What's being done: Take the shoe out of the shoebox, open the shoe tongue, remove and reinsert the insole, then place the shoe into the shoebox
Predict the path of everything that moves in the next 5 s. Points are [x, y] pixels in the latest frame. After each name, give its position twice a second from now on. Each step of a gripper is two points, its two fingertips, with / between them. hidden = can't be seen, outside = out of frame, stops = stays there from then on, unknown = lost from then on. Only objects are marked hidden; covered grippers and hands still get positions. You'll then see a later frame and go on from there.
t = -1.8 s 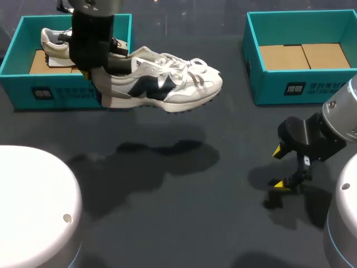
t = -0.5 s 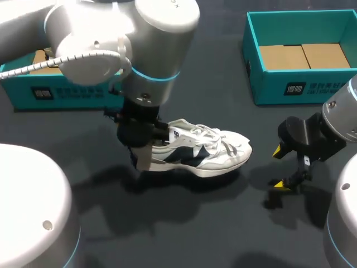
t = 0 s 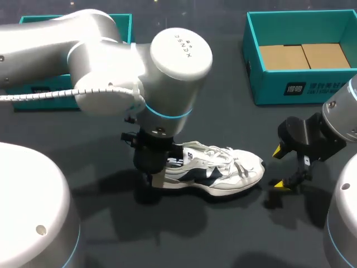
white and navy sneaker: [204, 170] [215, 178] stops
navy insole with blue edge: [200, 168] [211, 175] stops
robot's left gripper: [148, 164]/[142, 163] [161, 170]/[156, 169] [164, 171]/[159, 169] [164, 174]/[155, 171] [181, 167]/[150, 162] [160, 151]/[125, 156] [146, 144]/[114, 158] [127, 130]/[101, 152] [104, 142]/[87, 169] [97, 150]/[88, 178] [99, 155]/[91, 181]

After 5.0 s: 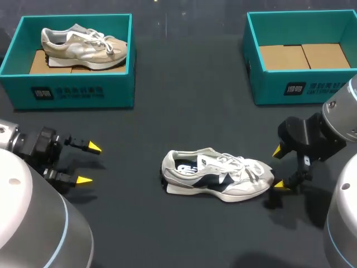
robot's left gripper: [99, 155]/[91, 181] [112, 158]/[104, 183] [130, 158]/[123, 183] [143, 160]/[139, 184] [151, 164]/[150, 188] [157, 165]/[157, 190] [163, 162]/[162, 187] [168, 162]/[168, 186] [174, 163]/[173, 187] [178, 163]/[177, 188] [182, 163]/[181, 188]

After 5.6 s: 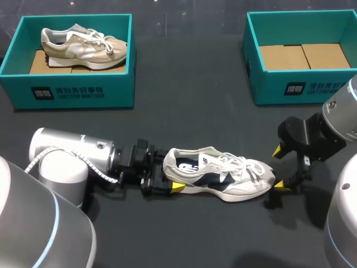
robot's right gripper: [277, 188]/[275, 161] [277, 188]/[275, 161] [277, 188]/[275, 161] [277, 188]/[275, 161] [277, 188]/[275, 161] [250, 180]/[261, 155] [235, 173]/[259, 154] [225, 169]/[257, 161] [206, 165]/[240, 157] [195, 165]/[230, 164] [192, 164]/[226, 162]

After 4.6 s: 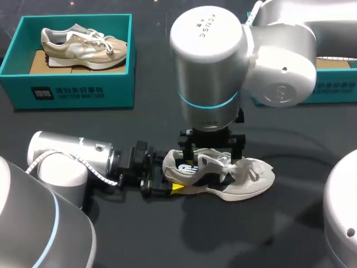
robot's right gripper: [194, 163]/[229, 162] [191, 163]/[225, 161] [187, 164]/[219, 161] [192, 166]/[223, 160] [197, 169]/[227, 162] [210, 168]/[235, 159] [215, 165]/[230, 160] [223, 162]/[228, 161] [229, 161]/[231, 161] [240, 165]/[241, 165] [253, 170]/[254, 170]

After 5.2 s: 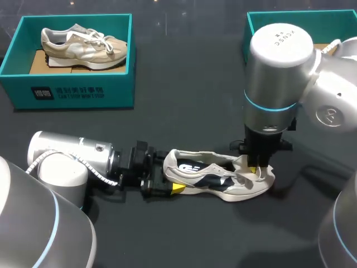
robot's right gripper: [254, 171]/[255, 171] [254, 173]/[272, 174] [260, 168]/[277, 168] [245, 152]/[262, 146] [218, 140]/[224, 135] [203, 153]/[203, 153] [194, 157]/[194, 157] [192, 158]/[192, 158] [190, 160]/[190, 160] [191, 162]/[191, 162] [192, 169]/[192, 168]

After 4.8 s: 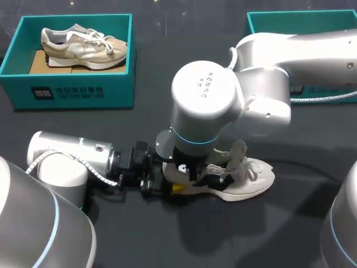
navy insole with blue edge: [215, 173] [215, 173] [215, 173] [215, 173] [215, 173] [215, 174] [215, 174] [215, 174] [214, 171] [208, 166] [206, 165]
robot's right gripper: [190, 166]/[190, 166] [199, 170]/[199, 170] [209, 172]/[209, 168] [209, 174]/[209, 164] [210, 179]/[210, 171] [211, 179]/[211, 174] [211, 178]/[211, 177] [211, 176]/[211, 175] [216, 169]/[216, 168] [209, 161]/[209, 160] [215, 163]/[214, 162]

